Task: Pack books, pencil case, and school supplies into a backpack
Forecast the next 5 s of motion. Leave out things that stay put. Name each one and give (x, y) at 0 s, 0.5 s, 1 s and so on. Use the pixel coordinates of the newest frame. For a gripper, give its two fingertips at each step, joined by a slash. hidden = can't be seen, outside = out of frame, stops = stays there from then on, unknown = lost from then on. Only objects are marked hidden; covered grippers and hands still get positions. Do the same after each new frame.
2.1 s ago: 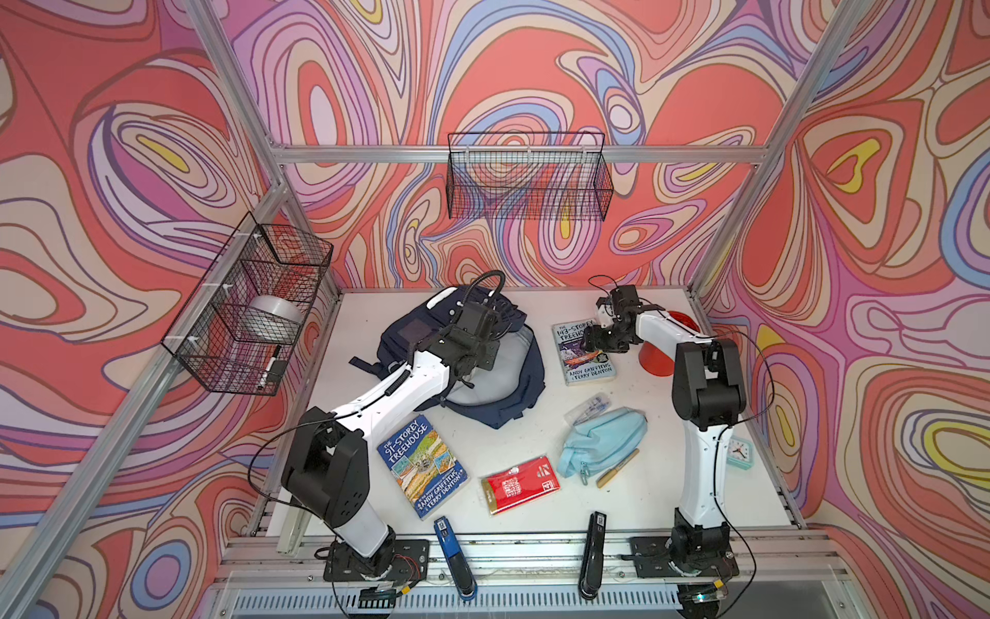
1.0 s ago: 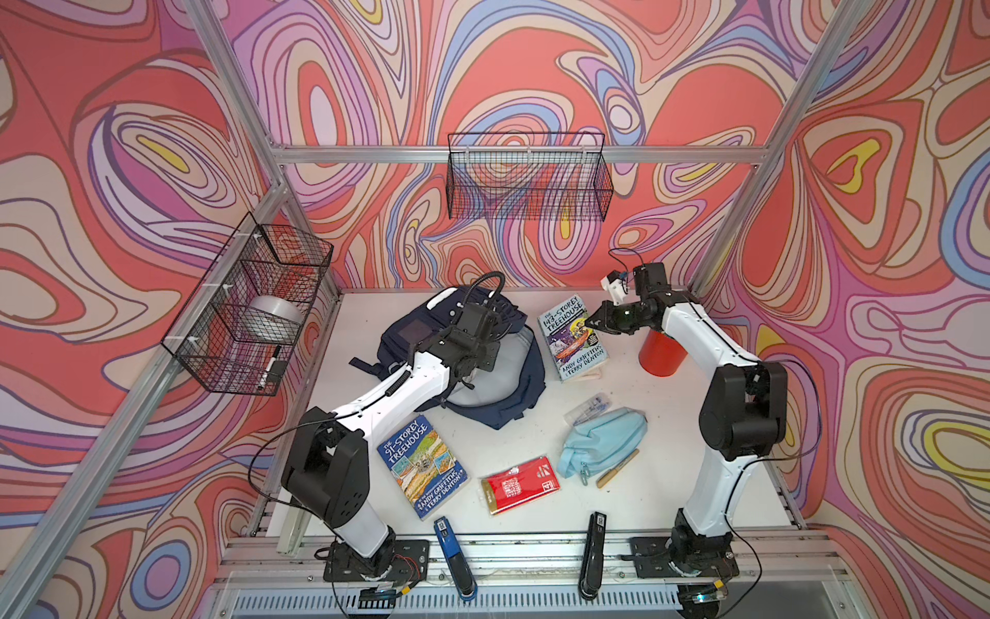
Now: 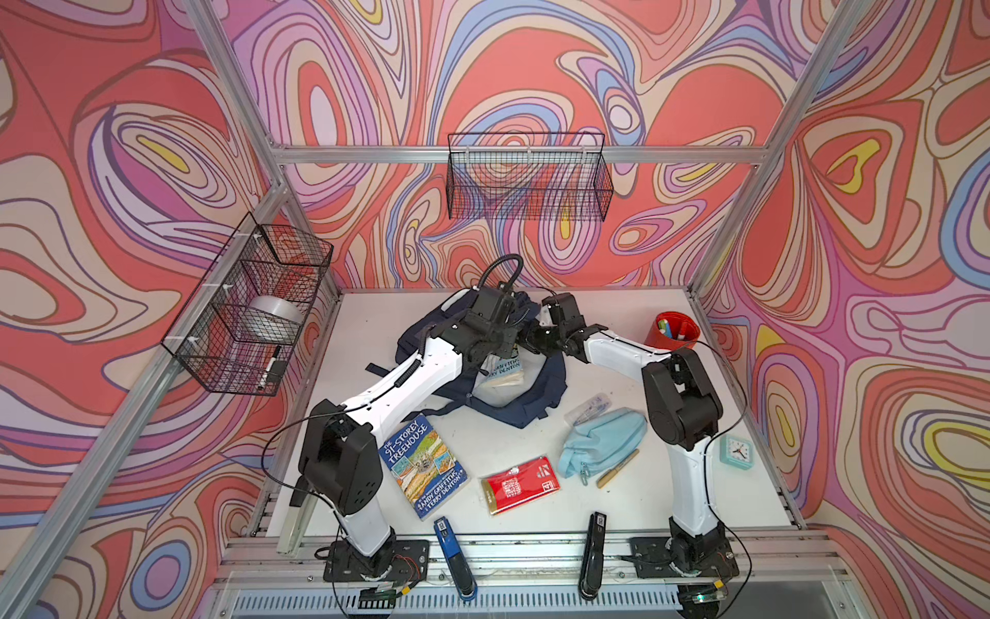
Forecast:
blue and yellow Treehouse book: (422, 464) (422, 464) (422, 464) (422, 464) (422, 464) (422, 464) (422, 464) (423, 462) (449, 448) stops
left gripper: (509, 331)/(512, 336) (506, 325)/(509, 329) (500, 326)/(503, 331) (492, 325)/(495, 330) stops
right gripper: (517, 336)/(518, 342) (506, 338)/(508, 345) (509, 328)/(508, 339) (497, 370)/(504, 386) (466, 430)/(483, 442) (445, 449)/(459, 460) (438, 453)/(451, 462) (441, 448)/(450, 456) (465, 431)/(471, 439) (468, 431)/(474, 441) (451, 440)/(464, 452)

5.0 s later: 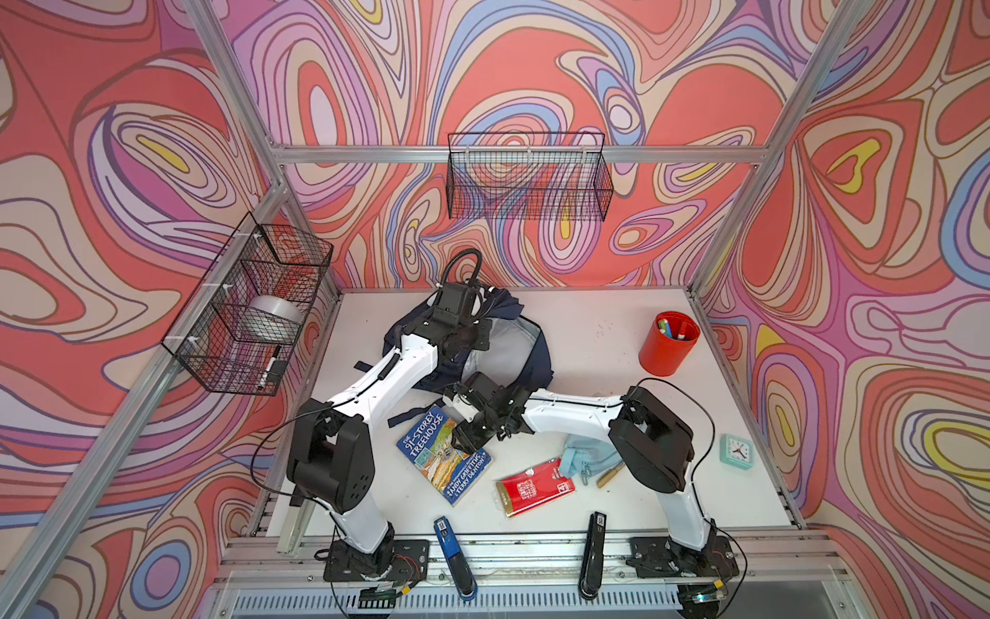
blue and yellow Treehouse book: (442, 452) (442, 452) (439, 455) (462, 437) (522, 385) (517, 356) (501, 354) (488, 350) (478, 345) hidden hidden
right gripper: (452, 439)/(464, 452) (445, 443)/(458, 457) (450, 438)/(459, 447) (476, 421)/(481, 428) (536, 378)/(539, 384) (529, 347)/(531, 353) (512, 343)/(513, 349) (497, 344)/(498, 351) (484, 346)/(486, 352) (478, 349)/(480, 357) (477, 352)/(478, 361)

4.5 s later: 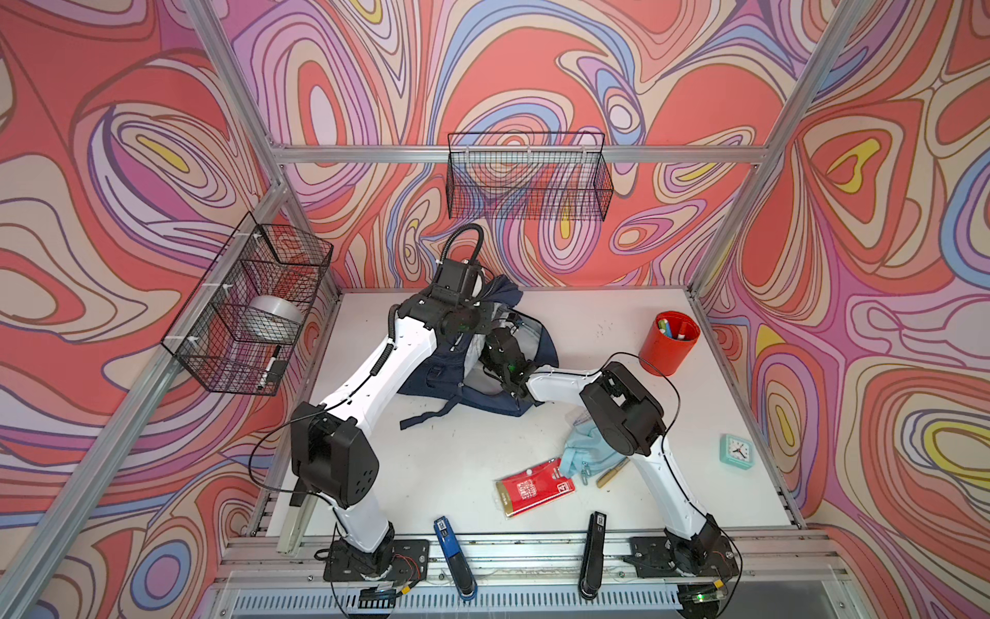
left gripper: (489, 309)/(492, 314) (486, 311)/(489, 316) (484, 313)/(487, 317) (481, 314)/(484, 319) (477, 324)/(480, 329) (481, 331)/(484, 336) (487, 333)/(490, 337) stops
right gripper: (478, 350)/(480, 357) (476, 352)/(478, 361) (475, 355)/(476, 365) (473, 357)/(475, 368) (485, 346)/(488, 360) (501, 351)/(508, 367) (473, 404)/(483, 424) (459, 410)/(469, 427) (446, 408)/(452, 423) (432, 406)/(435, 418) (444, 404)/(444, 415)

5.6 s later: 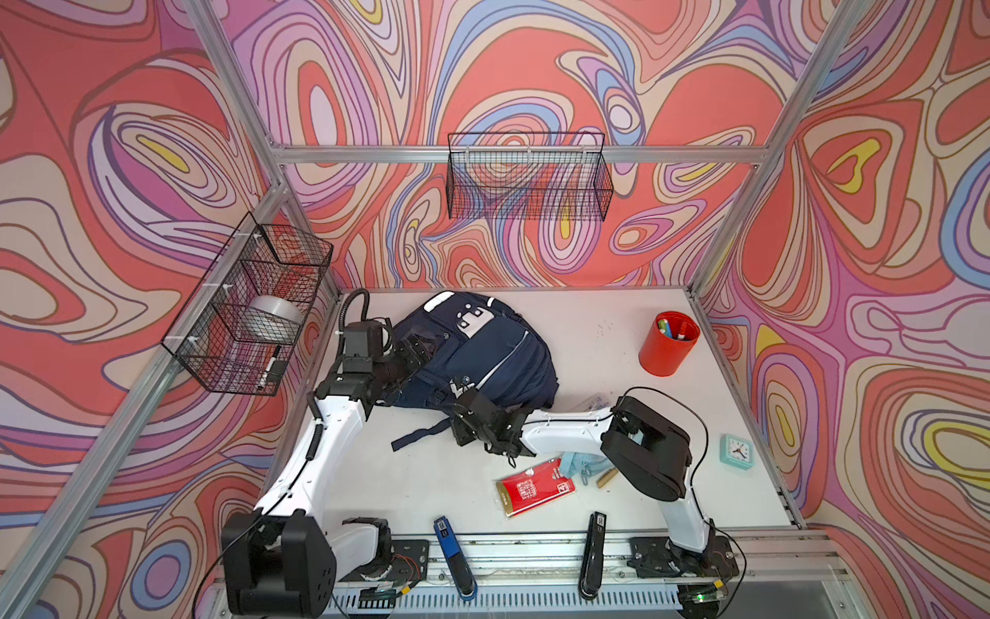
left gripper: (421, 339)/(430, 353) (442, 404)/(447, 413) (445, 398)/(450, 405) stops
right gripper: (452, 405)/(452, 418) (453, 407)/(455, 419) (452, 402)/(453, 415) (460, 400)/(460, 413) (464, 401)/(466, 413) (466, 404)/(470, 416) (469, 411)/(474, 421) (473, 429)/(478, 439) (469, 418)/(473, 427) stops

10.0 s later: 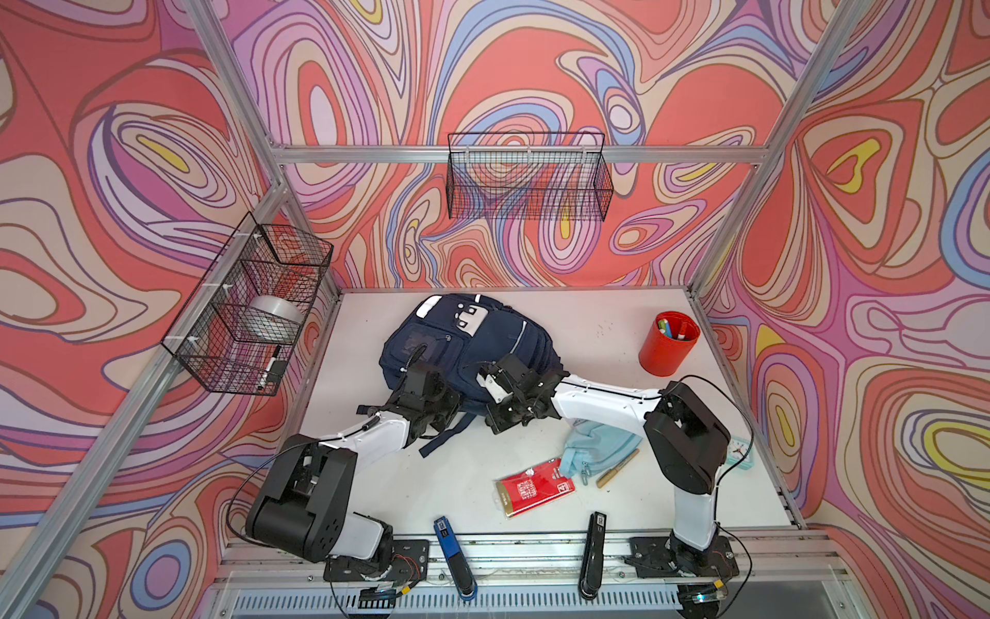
navy blue backpack: (469, 354) (460, 351) (456, 347) (456, 349) (455, 350) (455, 351) (459, 354) (454, 352) (453, 353) (447, 354) (444, 356)
left gripper: (453, 401)/(456, 407) (441, 392)/(444, 398) (441, 376)/(445, 385) (451, 376)/(457, 386) (472, 397)/(478, 405) (469, 402)/(475, 410) (461, 401)/(468, 409) (478, 409)/(486, 417) (480, 406)/(486, 413) (467, 404)/(473, 410) (461, 409)/(467, 415)
right gripper: (487, 419)/(490, 426) (508, 409)/(511, 415) (508, 399)/(511, 405) (497, 409)/(500, 415) (489, 418)/(492, 424) (493, 421)/(497, 427) (510, 413)/(513, 419) (495, 414)/(498, 421) (493, 423)/(497, 430) (496, 411)/(499, 417) (500, 405)/(503, 412)

